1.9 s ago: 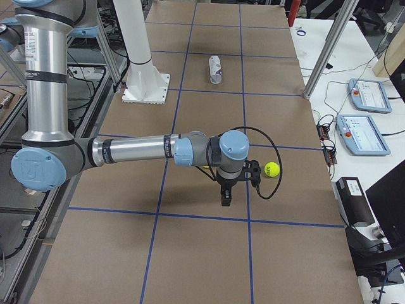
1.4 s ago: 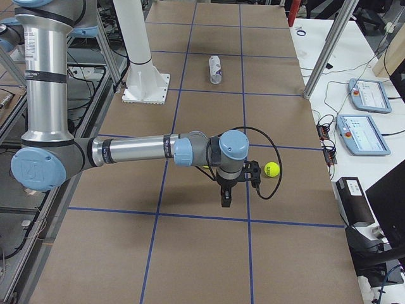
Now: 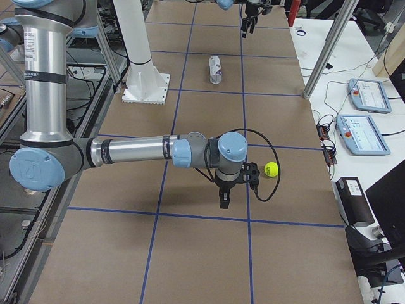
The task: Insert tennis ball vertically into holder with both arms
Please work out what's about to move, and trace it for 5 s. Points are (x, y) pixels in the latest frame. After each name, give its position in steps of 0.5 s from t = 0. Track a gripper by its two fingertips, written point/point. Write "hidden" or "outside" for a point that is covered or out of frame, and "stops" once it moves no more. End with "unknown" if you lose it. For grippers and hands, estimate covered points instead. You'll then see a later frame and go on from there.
robot's left gripper: (250, 33)/(243, 37) (246, 50)/(233, 53) (236, 66)/(222, 69) (230, 69)/(216, 71) (224, 72)/(210, 73) (220, 74)/(207, 75) (219, 76)/(206, 76) (220, 76)/(207, 77) stops

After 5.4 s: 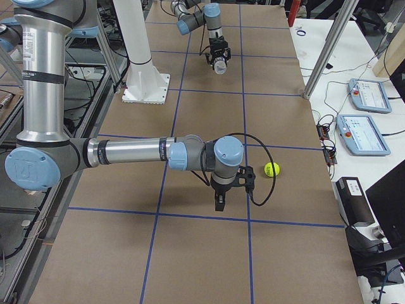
clear tennis ball can: (219, 60) (229, 62) (238, 63) (242, 66) (240, 69) (239, 72) (238, 74) stops
robot's left gripper: (225, 68)/(213, 71) (235, 57)/(224, 60) (245, 53)/(235, 56) (252, 50)/(244, 54) (247, 58)/(239, 61) (244, 61)/(236, 64) (244, 61)/(236, 64) (244, 60)/(235, 64) (244, 59)/(234, 62) (248, 46)/(237, 50) (241, 42)/(233, 47)

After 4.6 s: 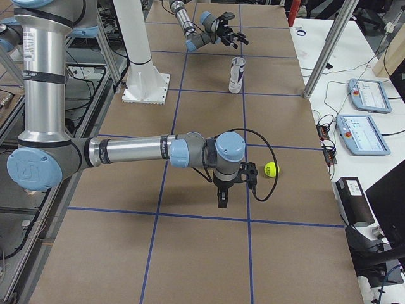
robot's left gripper: (247, 44)/(237, 48) (240, 43)/(232, 49) (230, 55)/(225, 61) (228, 62)/(222, 68) stops
robot's right gripper: (221, 182)/(221, 204) (221, 182)/(222, 204) (222, 182)/(222, 204) (224, 179)/(224, 201) (226, 159)/(225, 179) (225, 145)/(223, 163) (217, 147)/(218, 163) (212, 151)/(212, 166) (210, 154)/(211, 169) stops

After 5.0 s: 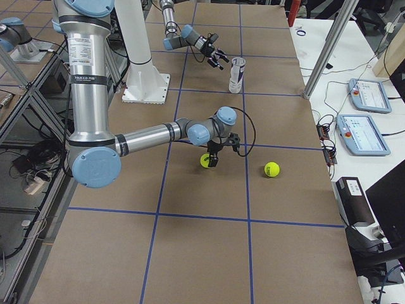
yellow tennis ball: (207, 161) (208, 159) (208, 157) (210, 152) (225, 127) (239, 100) (244, 90) (247, 83) (248, 76) (249, 70) (249, 65)
robot's left gripper: (228, 63)/(223, 69) (228, 63)/(223, 70) (228, 63)/(223, 70) (228, 63)/(223, 70) (228, 66)/(222, 73) (228, 68)/(222, 76) (229, 73)/(223, 81) (234, 71)/(229, 80) (236, 73)/(231, 81) stops
robot's right gripper: (209, 153)/(210, 166) (209, 154)/(210, 166) (209, 155)/(209, 166) (212, 146)/(213, 156) (229, 120)/(230, 131) (243, 96)/(242, 107) (249, 82)/(247, 92) (251, 72)/(250, 83) (252, 67)/(250, 77) (251, 63)/(249, 73) (251, 59)/(249, 70)

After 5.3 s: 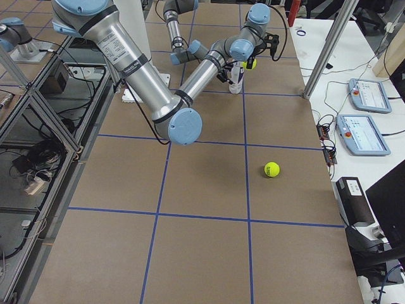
yellow tennis ball: (249, 63) (247, 60) (245, 56) (244, 54) (243, 52) (245, 54) (247, 56) (246, 62) (243, 69) stops
robot's left gripper: (237, 75)/(232, 84) (238, 75)/(233, 84) (239, 75)/(234, 84) (241, 76)/(236, 85) (242, 77)/(238, 84) (243, 77)/(240, 83) stops
robot's right gripper: (251, 57)/(249, 68) (249, 54)/(247, 65) (247, 52)/(245, 62) (246, 50)/(244, 60) (245, 47)/(243, 57) (247, 47)/(246, 57) (250, 50)/(248, 60) (250, 45)/(248, 60) (252, 47)/(250, 61) (271, 76)/(273, 90) (278, 124)/(286, 138)

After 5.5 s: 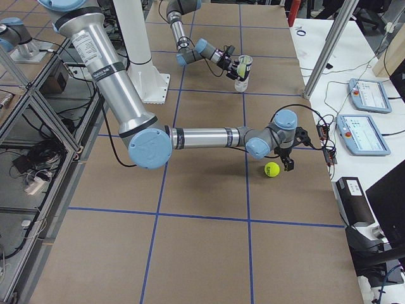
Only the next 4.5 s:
yellow tennis ball: (271, 169) (271, 169) (271, 169) (275, 165) (276, 147) (270, 111) (264, 74) (258, 59) (253, 56) (248, 54)
robot's right gripper: (277, 154)/(286, 169) (272, 159)/(281, 173) (267, 161)/(276, 175) (270, 164)/(276, 174) (281, 144)/(286, 155) (279, 100)/(281, 111) (265, 63)/(265, 74) (256, 44)/(255, 55) (250, 46)/(248, 57) (249, 50)/(247, 60)

